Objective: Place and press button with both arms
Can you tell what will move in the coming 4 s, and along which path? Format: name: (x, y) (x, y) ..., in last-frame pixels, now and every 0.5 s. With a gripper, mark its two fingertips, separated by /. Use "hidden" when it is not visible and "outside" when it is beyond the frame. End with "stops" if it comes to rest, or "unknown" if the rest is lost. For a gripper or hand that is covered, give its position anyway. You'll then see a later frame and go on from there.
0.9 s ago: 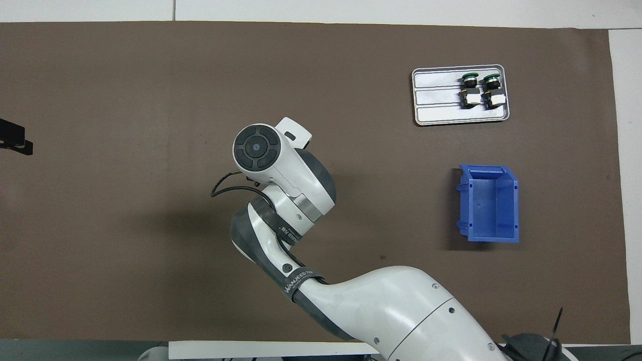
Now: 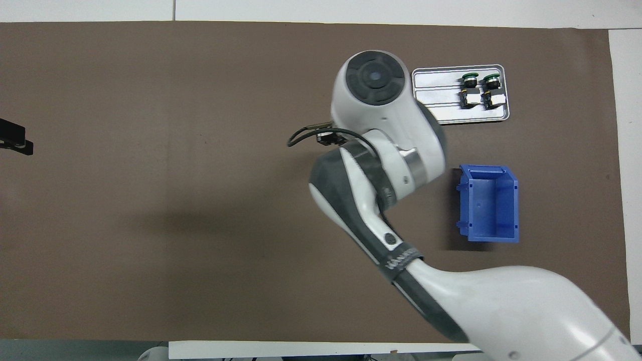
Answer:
green push button: hidden hidden (496, 171) (495, 178) (494, 185) stops
robot's right gripper: (359, 138)/(344, 140) (485, 163)/(470, 165) (498, 179)/(484, 181) (494, 189)/(480, 191) (498, 193)/(485, 195) (495, 195)/(482, 197) (498, 195)/(480, 197) (514, 184)/(485, 188) (588, 162)/(541, 167)

